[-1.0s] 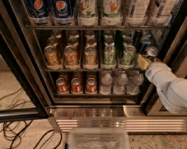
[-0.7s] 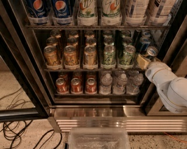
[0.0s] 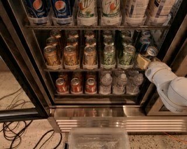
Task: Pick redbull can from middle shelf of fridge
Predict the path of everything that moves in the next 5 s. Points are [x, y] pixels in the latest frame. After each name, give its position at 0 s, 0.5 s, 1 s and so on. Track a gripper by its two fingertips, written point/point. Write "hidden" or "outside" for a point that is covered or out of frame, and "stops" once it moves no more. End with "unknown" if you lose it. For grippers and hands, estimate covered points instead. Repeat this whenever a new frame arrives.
blue and silver Red Bull can: [147, 57] [151, 55] [159, 53] [168, 50] [183, 40] [185, 28] [184, 26] [182, 27] [161, 38] [124, 53] [98, 63]
blue and silver Red Bull can: [142, 48] [144, 49] [144, 51] [145, 54] [145, 54] [145, 54] [145, 54] [145, 54] [145, 54] hidden [145, 54]
blue and silver Red Bull can: [143, 41] [144, 42] [145, 44] [145, 47] [145, 47] [145, 47] [145, 47] [145, 47] hidden hidden [145, 47]
robot gripper with yellow fingers: [138, 56]/[151, 55] [143, 54]/[156, 54] [150, 52]/[164, 52] [159, 49]/[174, 49] [174, 42]/[186, 43] outside outside [174, 27]/[186, 23] [147, 44]/[163, 37] [113, 58]/[127, 49] [88, 69]/[100, 57]

